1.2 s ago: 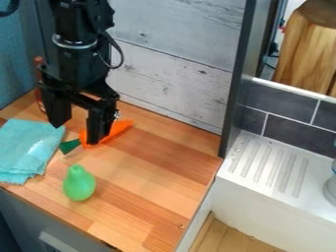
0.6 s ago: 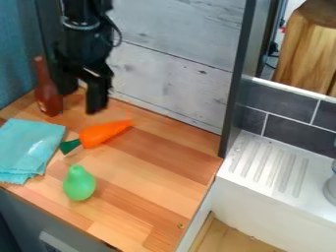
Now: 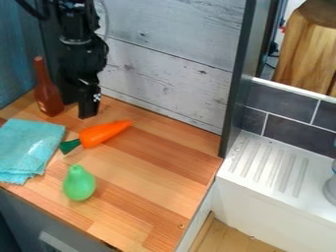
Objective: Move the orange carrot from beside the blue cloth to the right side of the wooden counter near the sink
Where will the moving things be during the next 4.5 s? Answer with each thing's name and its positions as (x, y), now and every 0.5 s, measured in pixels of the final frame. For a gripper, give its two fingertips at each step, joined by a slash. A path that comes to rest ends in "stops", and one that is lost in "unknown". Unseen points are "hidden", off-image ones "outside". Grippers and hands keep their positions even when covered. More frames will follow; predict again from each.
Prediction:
orange toy carrot: (96, 136) (96, 136) (96, 136) (95, 131) (113, 117) (158, 135) (169, 159) (170, 169) stops
black robot gripper: (69, 103)/(86, 118) (81, 117)/(96, 131) (93, 132)/(107, 145) (95, 128)/(107, 139) (111, 114)/(127, 124) (154, 132)/(173, 141) (164, 156)/(183, 166) (152, 148)/(175, 158) (131, 120)/(160, 130) (113, 97)/(149, 107)

